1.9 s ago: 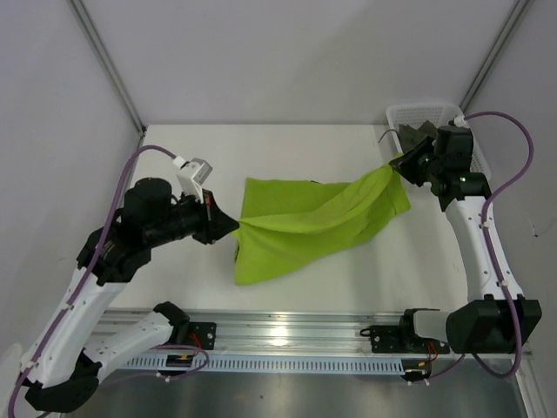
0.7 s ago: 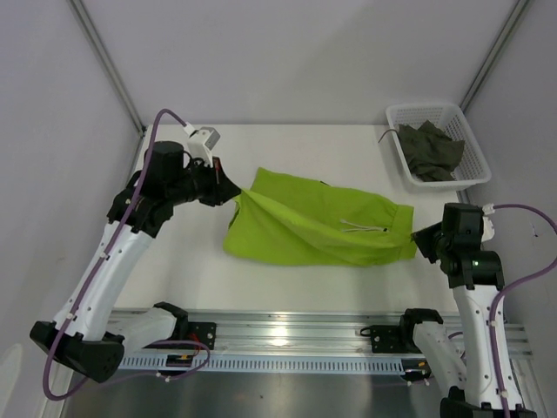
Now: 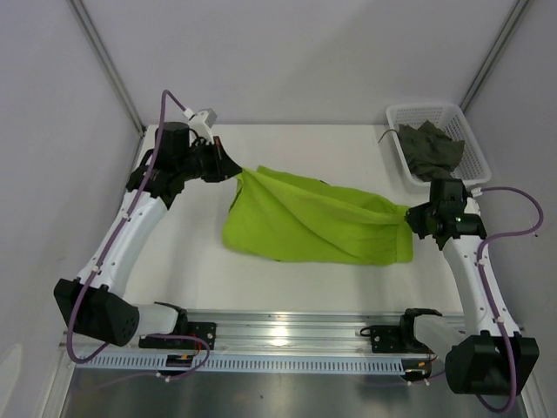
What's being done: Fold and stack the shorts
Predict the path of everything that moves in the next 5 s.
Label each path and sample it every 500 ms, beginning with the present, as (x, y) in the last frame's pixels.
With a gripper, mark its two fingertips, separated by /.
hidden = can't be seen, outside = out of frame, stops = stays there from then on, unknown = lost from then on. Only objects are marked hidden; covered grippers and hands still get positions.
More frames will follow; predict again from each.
lime green shorts: (311, 219) (314, 218) (317, 218) (318, 218) (318, 218) (319, 216) (279, 212) (265, 213) (261, 215) stops
robot's left gripper: (240, 169)/(240, 169) (251, 167)/(251, 167) (236, 150)/(261, 145) (243, 169)/(268, 168) (261, 186)/(283, 187) (263, 203)/(286, 203) (231, 204)/(252, 197) (214, 200)/(237, 192) (261, 194)/(286, 194) (290, 210)/(313, 213) (295, 209)/(317, 213)
robot's right gripper: (409, 218)/(409, 218) (412, 211)/(412, 212) (410, 185)/(421, 211) (414, 198)/(423, 209) (402, 211)/(402, 211) (400, 209)/(400, 209) (364, 207)/(364, 207) (332, 203)/(341, 207) (346, 208)/(365, 219) (334, 211)/(351, 222) (332, 210)/(344, 220)

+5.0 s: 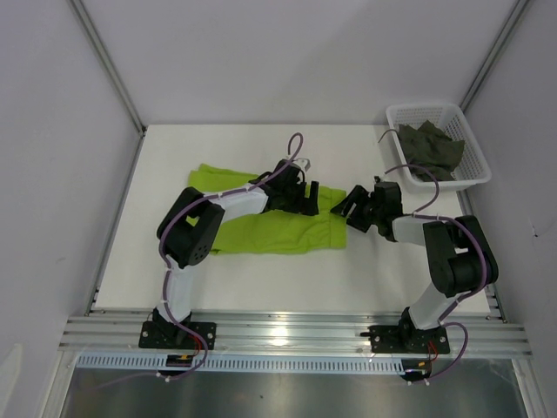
lime green shorts: (258, 213) (256, 211) (256, 211) (259, 212) (274, 217) (284, 220) (286, 218) (286, 219) (289, 219) (291, 217) (282, 218)
robot's left gripper: (295, 209)/(317, 213) (295, 209)/(318, 215) (297, 211)/(319, 218) (305, 215)/(326, 221) (281, 211)/(302, 211) (278, 222)/(298, 219) (299, 224)/(317, 221) (293, 222)/(313, 219) (238, 227)/(258, 220) (228, 232)/(245, 223) (236, 233)/(252, 226)
robot's right gripper: (332, 211)/(344, 220) (334, 221)/(344, 231) (331, 222)/(338, 231) (335, 227)/(336, 228) (352, 227)/(353, 228) (364, 219)/(365, 219) (346, 192)/(347, 193) (342, 195)/(344, 196) (354, 194)/(355, 195) (353, 192)/(354, 192) (317, 186)/(319, 186)

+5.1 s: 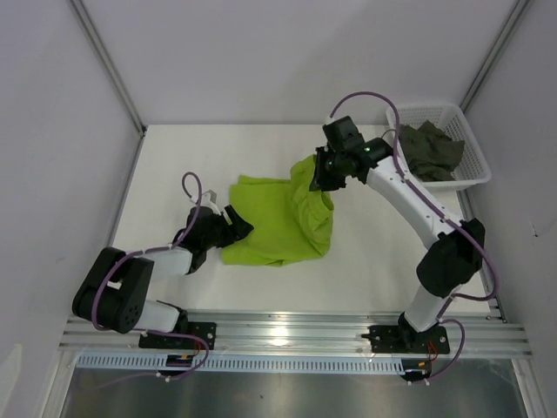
lime green shorts: (280, 218) (281, 223) (279, 225) (279, 227) (279, 227) (275, 230) (271, 232) (266, 230) (262, 227) (257, 225) (272, 220)
robot's left gripper: (236, 234)/(252, 227) (240, 238)/(256, 231) (243, 238)/(259, 232) (240, 243)/(256, 237) (230, 234)/(246, 226) (232, 222)/(248, 214) (243, 220)/(251, 217) (240, 217)/(247, 214) (225, 202)/(247, 196) (223, 223)/(246, 218) (223, 225)/(246, 219)
robot's right gripper: (313, 189)/(314, 189) (294, 204)/(295, 204) (275, 206)/(278, 206) (265, 212)/(282, 216) (273, 220)/(273, 220) (251, 245)/(251, 245) (253, 239)/(253, 239) (288, 213)/(295, 214) (298, 216)/(314, 218) (294, 233)/(298, 233) (309, 219)/(309, 219)

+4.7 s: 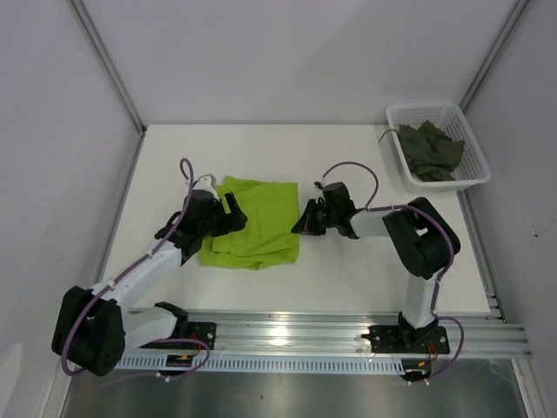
lime green shorts: (252, 224) (293, 216) (288, 232) (285, 239) (287, 239) (271, 240) (217, 247) (168, 249) (164, 250) stops
robot's left gripper: (222, 223)/(246, 218) (226, 226)/(248, 221) (225, 221)/(249, 215) (228, 220)/(252, 216) (230, 223)/(253, 218) (229, 222)/(253, 218) (214, 207)/(239, 204) (201, 215)/(228, 213) (195, 217)/(223, 216) (197, 221)/(226, 223) (201, 221)/(229, 226)
robot's right gripper: (293, 230)/(293, 230) (316, 244)/(316, 244) (285, 259)/(309, 260) (312, 242)/(338, 245) (317, 236)/(336, 239) (312, 236)/(313, 236) (237, 247)/(237, 247) (201, 252)/(201, 252) (210, 237)/(228, 240) (315, 172)/(333, 179) (399, 160)/(416, 174)

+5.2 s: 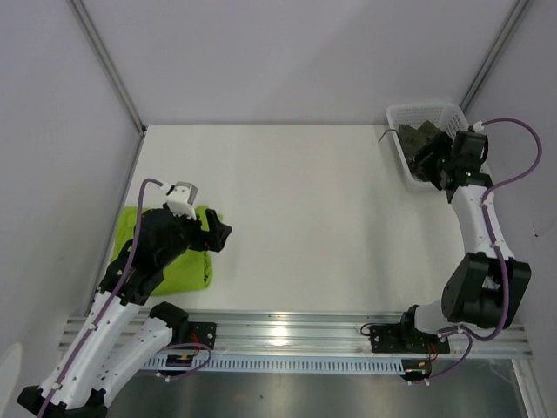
dark olive shorts: (430, 152) (430, 152) (427, 149) (424, 129) (371, 90) (316, 202) (308, 214) (351, 234) (357, 238) stops
robot's left gripper: (203, 222)/(230, 228) (208, 225)/(235, 231) (209, 225)/(236, 231) (209, 225)/(236, 231) (207, 224)/(234, 229) (203, 223)/(230, 228) (199, 224)/(228, 228) (199, 224)/(228, 228) (235, 233)/(261, 236) (279, 238)/(303, 238) (306, 230)/(327, 230)
robot's right gripper: (410, 157)/(425, 173) (418, 138)/(431, 156) (407, 148)/(411, 154) (419, 122)/(419, 122) (393, 66)/(393, 66) (318, 187)/(318, 187) (310, 184)/(310, 184) (384, 197)/(399, 215) (372, 213)/(394, 226) (352, 217)/(376, 221) (361, 223)/(361, 223)

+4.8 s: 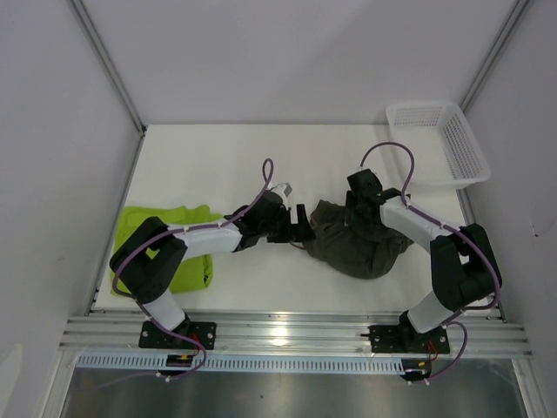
dark olive shorts: (357, 239) (360, 237) (361, 234) (309, 212) (290, 231) (290, 233) (290, 234) (291, 234) (294, 234) (305, 235) (311, 235)
robot's left gripper: (291, 237)/(315, 236) (314, 228)/(332, 227) (323, 230)/(323, 230) (253, 176)/(253, 176) (248, 234)/(254, 232) (216, 223)/(242, 217) (218, 220)/(243, 212) (224, 209)/(247, 202) (224, 204)/(248, 197) (228, 223)/(250, 218) (253, 228)/(269, 225)
robot's right gripper: (351, 225)/(366, 226) (376, 210)/(376, 210) (401, 215)/(401, 215) (392, 219)/(392, 219) (348, 265)/(358, 269) (340, 249)/(363, 256) (354, 231)/(374, 240) (350, 228)/(363, 236) (354, 224)/(354, 224) (381, 211)/(381, 211) (376, 219)/(376, 219)

